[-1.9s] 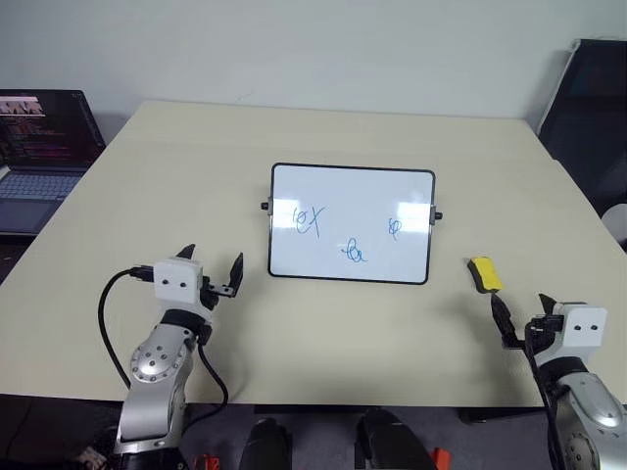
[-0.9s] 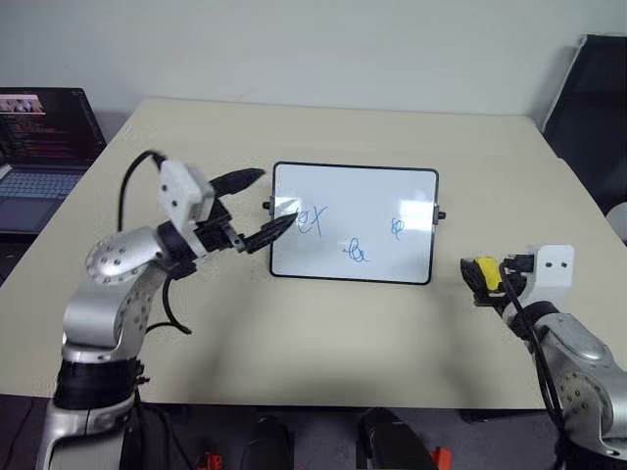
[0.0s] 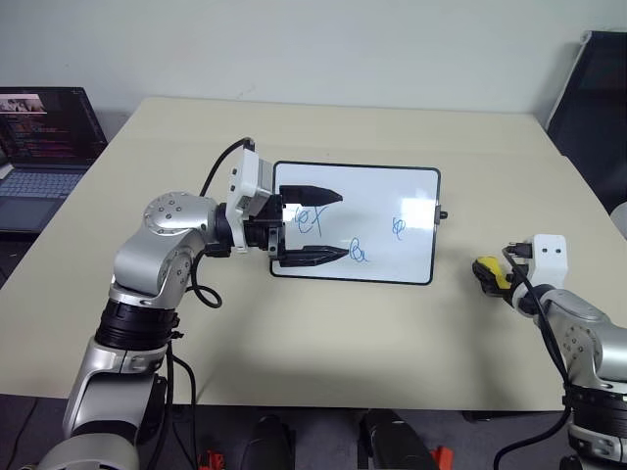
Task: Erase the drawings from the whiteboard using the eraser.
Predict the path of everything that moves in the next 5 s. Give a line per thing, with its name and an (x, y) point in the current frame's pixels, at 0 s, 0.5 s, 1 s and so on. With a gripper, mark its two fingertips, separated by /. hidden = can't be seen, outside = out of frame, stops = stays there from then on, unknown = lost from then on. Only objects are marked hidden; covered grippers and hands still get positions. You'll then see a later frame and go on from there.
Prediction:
yellow and black eraser: (491, 275) (491, 274) (477, 270) (430, 246) (408, 235) (402, 223) (411, 220) (404, 244) (407, 234) (415, 247) (400, 274)
left gripper: (343, 199)/(350, 252) (339, 204)/(346, 256) (319, 228)/(333, 274) (313, 221)/(333, 263) (312, 222)/(334, 262) (312, 227)/(333, 266) (312, 230)/(334, 269) (312, 229)/(334, 268) (303, 230)/(326, 267) (247, 239)/(276, 268) (236, 239)/(267, 267)
right gripper: (474, 263)/(507, 261) (476, 263)/(501, 261) (460, 261)/(485, 257) (413, 242)/(436, 234) (394, 235)/(413, 223) (391, 228)/(409, 212) (400, 224)/(418, 209) (392, 249)/(410, 233) (395, 237)/(413, 222) (394, 242)/(416, 232) (378, 270)/(398, 257)

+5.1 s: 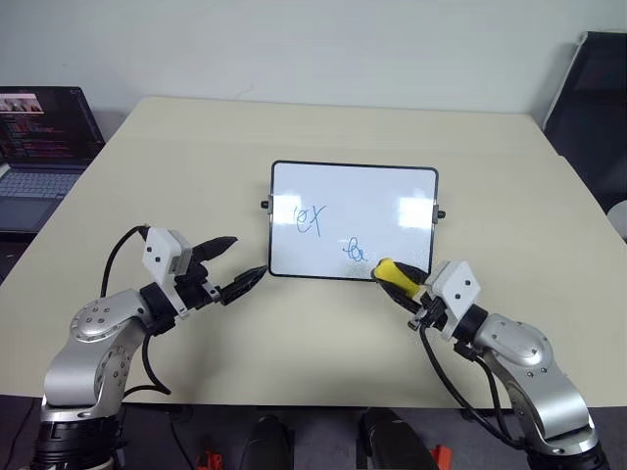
yellow and black eraser: (396, 279) (383, 277) (356, 247) (359, 245) (362, 244) (372, 237) (380, 238) (376, 244) (375, 251) (381, 254) (386, 257)
left gripper: (237, 238)/(267, 266) (244, 237)/(274, 266) (256, 249)/(282, 282) (258, 251)/(284, 285) (261, 253)/(286, 288) (263, 255)/(288, 290) (267, 257)/(290, 291) (269, 257)/(293, 291) (262, 252)/(287, 285) (250, 245)/(278, 275) (239, 238)/(268, 264)
right gripper: (374, 276)/(394, 262) (362, 276)/(379, 260) (336, 248)/(350, 231) (343, 248)/(354, 231) (350, 249)/(358, 231) (360, 243)/(368, 223) (368, 244)/(375, 224) (365, 252)/(370, 232) (362, 256)/(370, 239) (363, 255)/(377, 240) (364, 254)/(384, 241)

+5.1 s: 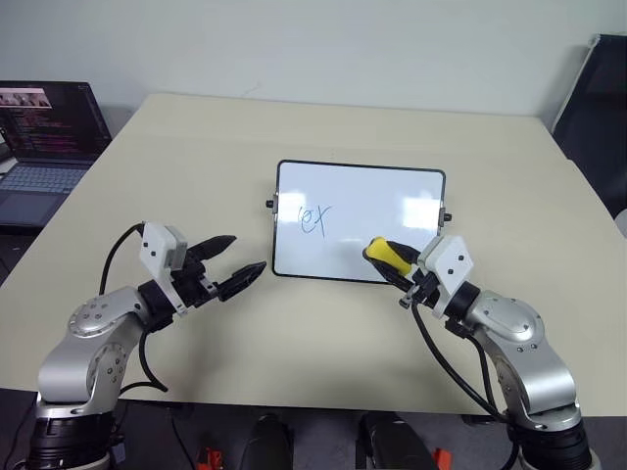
yellow and black eraser: (387, 258) (394, 257) (392, 263) (368, 251) (340, 226) (321, 213) (314, 211) (312, 209) (312, 209) (323, 220) (335, 221)
left gripper: (236, 237)/(266, 262) (233, 231)/(265, 255) (235, 231)/(268, 256) (243, 225)/(276, 250) (249, 221)/(280, 248) (243, 226)/(274, 252) (237, 229)/(267, 255) (237, 228)/(267, 254) (239, 229)/(269, 255) (244, 229)/(273, 255) (245, 229)/(275, 256)
right gripper: (364, 254)/(385, 241) (371, 252)/(393, 240) (369, 259)/(390, 246) (346, 251)/(362, 234) (323, 229)/(336, 211) (309, 219)/(317, 201) (304, 218)/(309, 200) (303, 215)/(308, 197) (303, 215)/(309, 197) (314, 227)/(318, 209) (326, 229)/(331, 211)

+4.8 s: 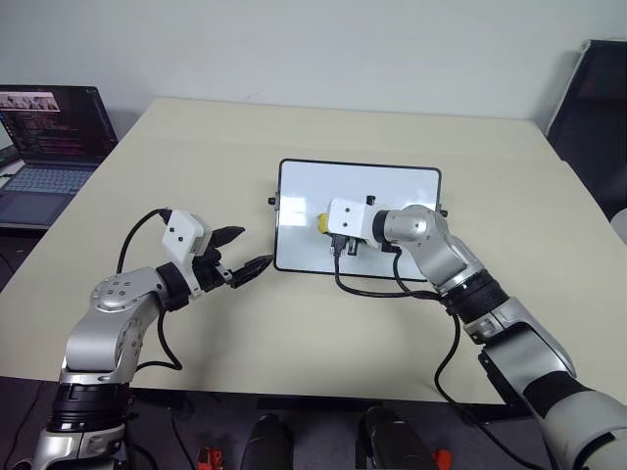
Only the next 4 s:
yellow and black eraser: (335, 224) (336, 217) (336, 211) (343, 230) (356, 234) (448, 264) (483, 280) (488, 286) (489, 288)
left gripper: (245, 229)/(274, 256) (246, 229)/(275, 256) (247, 229)/(275, 256) (256, 230)/(283, 260) (268, 233)/(293, 265) (324, 240)/(336, 281) (392, 248)/(392, 294) (420, 257)/(416, 304) (423, 260)/(418, 308)
right gripper: (326, 232)/(330, 213) (326, 225)/(331, 206) (326, 217)/(332, 199) (332, 237)/(339, 219) (342, 240)/(353, 221) (429, 258)/(453, 251) (468, 271)/(492, 268) (471, 275)/(503, 272) (467, 276)/(511, 273)

